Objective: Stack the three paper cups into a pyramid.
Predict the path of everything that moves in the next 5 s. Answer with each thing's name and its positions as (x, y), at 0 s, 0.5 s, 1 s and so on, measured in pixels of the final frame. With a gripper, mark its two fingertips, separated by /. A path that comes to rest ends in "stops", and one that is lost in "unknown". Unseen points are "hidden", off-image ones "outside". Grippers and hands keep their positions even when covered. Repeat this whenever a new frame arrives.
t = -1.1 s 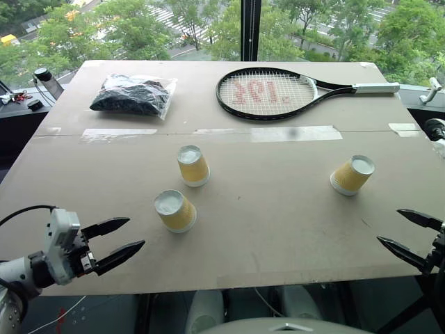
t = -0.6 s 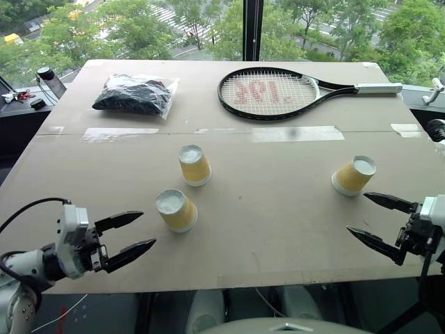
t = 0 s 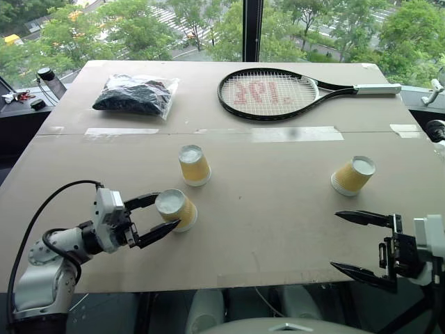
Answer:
yellow paper cup: (177, 211) (192, 204) (230, 186) (251, 179) (268, 171) (274, 164) stops
yellow paper cup: (195, 166) (196, 165) (200, 164) (200, 164) (200, 164) (200, 164) (200, 164) (200, 164) (200, 164) (207, 164) (227, 163)
left gripper: (162, 193)/(181, 220) (180, 188)/(199, 211) (222, 178)/(239, 191) (244, 171)/(259, 182) (263, 164)/(278, 174) (269, 156)/(285, 166) (255, 165)/(273, 183) (204, 173)/(224, 188) (180, 163)/(201, 175) (195, 156)/(210, 167) (219, 156)/(230, 165)
right gripper: (334, 214)/(330, 262) (334, 216)/(327, 264) (337, 212)/(327, 260) (354, 213)/(337, 253) (370, 213)/(346, 247) (372, 216)/(348, 249) (368, 210)/(343, 241) (360, 202)/(336, 233) (355, 202)/(332, 233) (355, 206)/(331, 236) (357, 209)/(331, 238)

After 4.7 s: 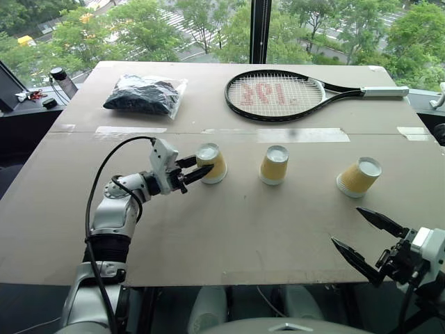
yellow paper cup: (211, 164) (238, 162) (245, 163) (245, 164) (245, 165) (246, 165) (246, 165) (243, 165) stops
yellow paper cup: (358, 177) (358, 177) (358, 177) (358, 177) (358, 177) (358, 177) (358, 177) (350, 162) (318, 138) (285, 137) (259, 138)
left gripper: (202, 157)/(214, 165) (230, 155)/(241, 164) (238, 155)/(248, 165) (236, 155)/(248, 169) (225, 164)/(236, 186) (229, 167)/(238, 198) (239, 164)/(246, 199) (232, 158)/(242, 191) (206, 162)/(219, 190) (179, 169)/(196, 195) (156, 172)/(174, 197)
right gripper: (356, 207)/(330, 237) (358, 211)/(332, 239) (360, 212)/(333, 241) (362, 211)/(333, 239) (376, 190)/(343, 212) (388, 168)/(354, 180) (381, 163)/(351, 170) (370, 144)/(343, 153) (334, 115)/(311, 132) (294, 114)/(276, 132) (263, 114)/(248, 133)

